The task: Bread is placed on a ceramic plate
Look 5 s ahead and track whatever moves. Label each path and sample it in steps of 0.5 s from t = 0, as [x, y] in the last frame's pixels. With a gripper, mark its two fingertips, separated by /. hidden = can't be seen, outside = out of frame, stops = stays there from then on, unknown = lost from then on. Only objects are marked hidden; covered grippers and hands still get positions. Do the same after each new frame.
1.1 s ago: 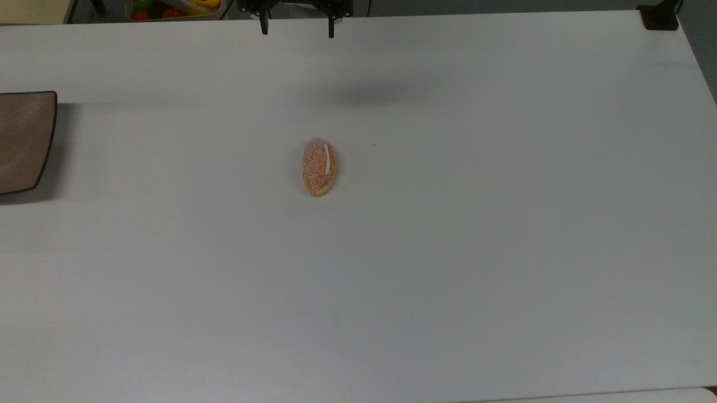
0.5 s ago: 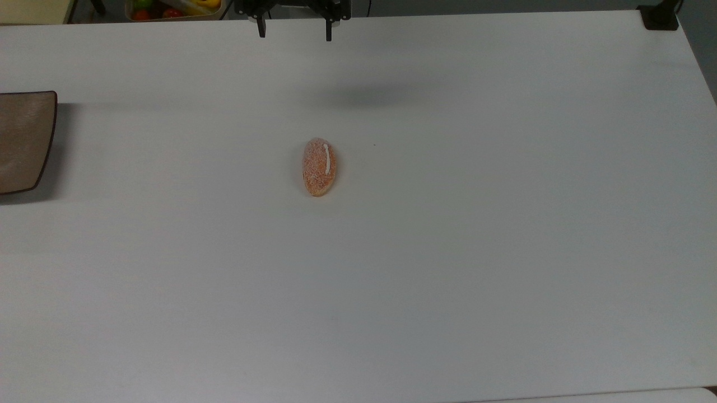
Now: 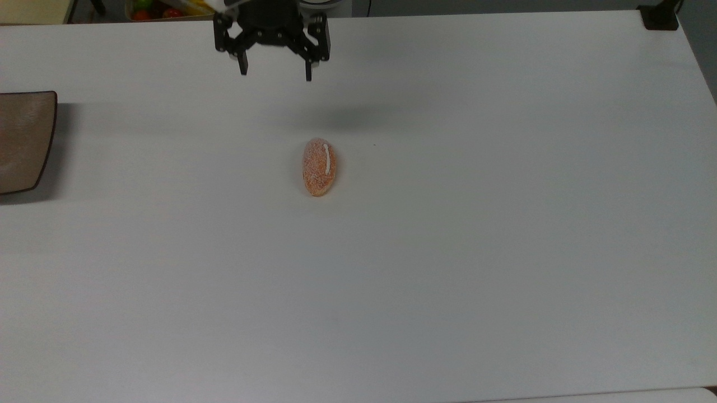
sesame bread roll: [319, 167] [319, 167] [319, 167] [319, 167] [320, 167] [317, 170] [265, 168] [163, 156] [82, 140] [37, 136] [22, 141]
black two-finger gripper: [243, 74]/[309, 81] [258, 122]/[317, 127] [283, 149]/[337, 151] [296, 164]/[347, 165] [302, 167]/[346, 167] [305, 170]/[330, 170] [252, 166]/[279, 171] [148, 150]/[176, 162] [67, 131]/[92, 147] [24, 126]/[44, 142] [11, 133]/[28, 149]

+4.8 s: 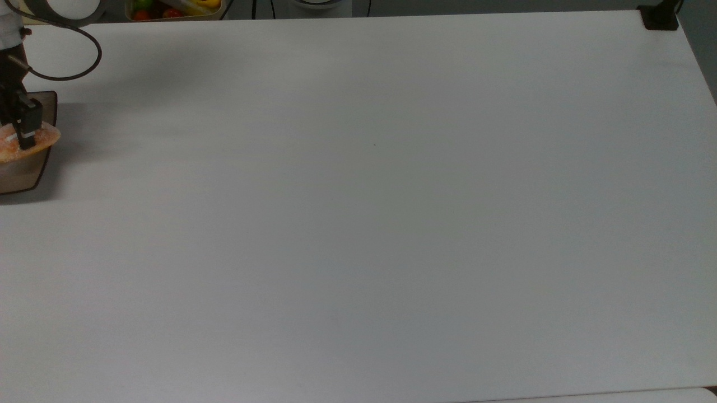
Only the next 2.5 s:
sesame bread roll: [24, 141] [20, 141] [3, 132] [2, 141] [1, 132] [3, 131]
black two-finger gripper: [11, 132]/[28, 148] [10, 134]/[27, 151] [1, 121]/[31, 150] [0, 117]/[31, 149] [36, 92]/[85, 107] [100, 45]/[161, 54]

